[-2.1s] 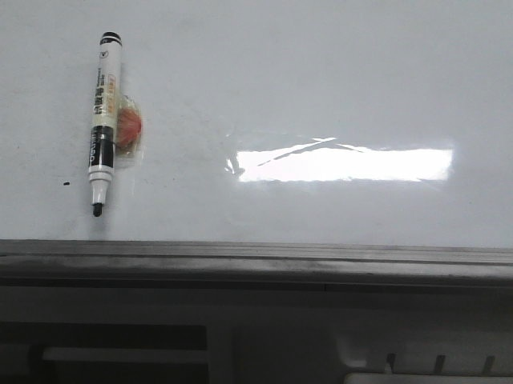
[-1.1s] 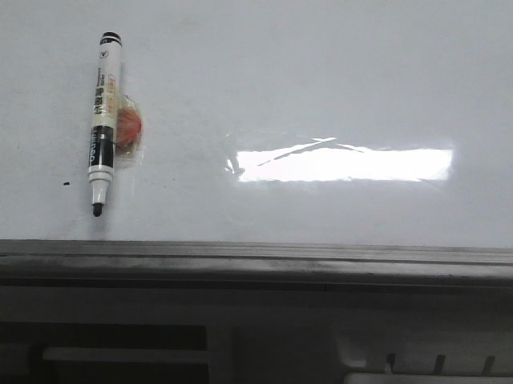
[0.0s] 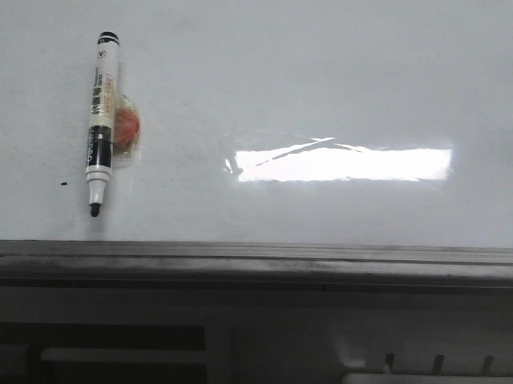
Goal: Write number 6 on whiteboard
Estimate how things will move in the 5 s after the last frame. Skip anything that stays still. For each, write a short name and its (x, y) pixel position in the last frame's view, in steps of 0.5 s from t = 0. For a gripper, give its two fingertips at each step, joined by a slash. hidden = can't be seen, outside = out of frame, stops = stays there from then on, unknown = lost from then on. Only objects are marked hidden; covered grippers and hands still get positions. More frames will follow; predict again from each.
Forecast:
black and white marker with taped red magnet: (106, 125) (106, 125) (106, 125) (106, 125) (103, 125) (114, 119) (203, 90) (231, 169) (243, 213) (246, 213) (256, 204)
left gripper: outside outside (86, 163)/(32, 189) (106, 154)/(53, 181) (120, 154)/(74, 178) (121, 185)/(103, 186) (165, 211)/(160, 177) (180, 273)/(181, 228) (186, 304)/(191, 254) (189, 305)/(194, 252) (201, 300)/(205, 240)
right gripper: outside outside outside outside outside outside outside (412, 98)/(394, 53) (329, 140)/(339, 95) (216, 191)/(262, 152) (209, 169)/(255, 154)

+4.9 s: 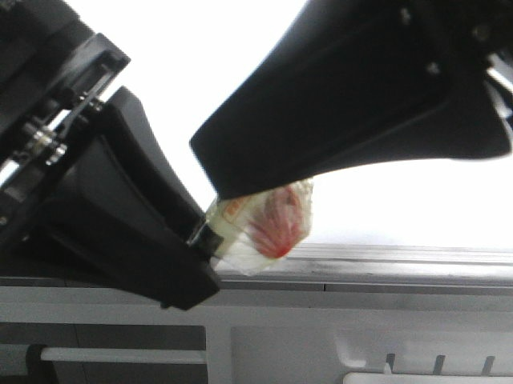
black and white marker with taped red magnet: (256, 202) (256, 213) (264, 214) (311, 99) hidden (391, 5) (421, 24) (380, 73) (405, 80) (434, 83) (361, 88)
left gripper: (202, 298)/(205, 237) (199, 312)/(202, 251) (232, 330)/(226, 189) outside outside outside outside outside outside outside outside
right gripper: (207, 170)/(253, 154) (220, 166)/(260, 154) (233, 160)/(277, 140) (311, 37)/(345, 29) outside outside (425, 2)/(449, 0) (373, 34)/(400, 36) (399, 40)/(425, 42) (430, 43)/(455, 45) (350, 51)/(377, 50)

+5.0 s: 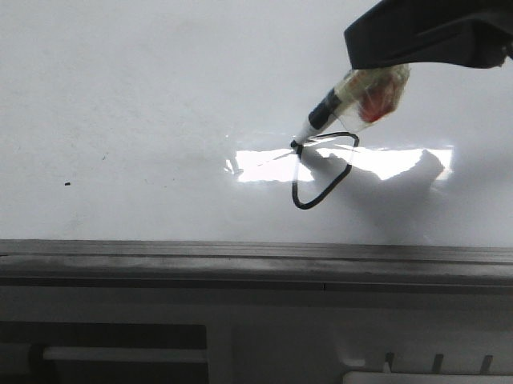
black and white marker with taped red magnet: (361, 88) (269, 0) (240, 90) (244, 93) (248, 95) (237, 118) (222, 146) (224, 127) (213, 83) (182, 45) (167, 59)
left gripper: outside outside (19, 42)/(0, 16) (113, 128)/(87, 79) (206, 215)/(175, 141) (225, 244)/(192, 158) (226, 258)/(192, 163) (241, 223)/(207, 151) (237, 157)/(206, 125) (210, 93)/(183, 97) (197, 104)/(167, 112)
right gripper: (350, 51)/(377, 50) outside (248, 19)/(289, 11) (250, 22)/(290, 13) (251, 25)/(291, 16) (232, 44)/(279, 33) (207, 66)/(263, 55) outside outside outside outside

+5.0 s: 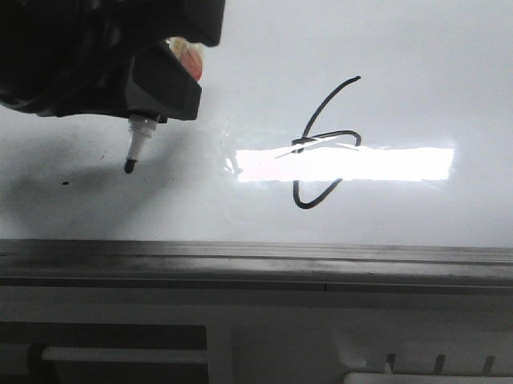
black and white marker with taped red magnet: (167, 59) (180, 114) (188, 104) (190, 101) (204, 141) stops
left gripper: (197, 104)/(167, 112) (208, 149)/(178, 154) (218, 136)/(191, 146) (221, 135)/(195, 146) (241, 130)/(137, 167) (240, 106)/(112, 148) (226, 74)/(64, 120) outside outside outside outside

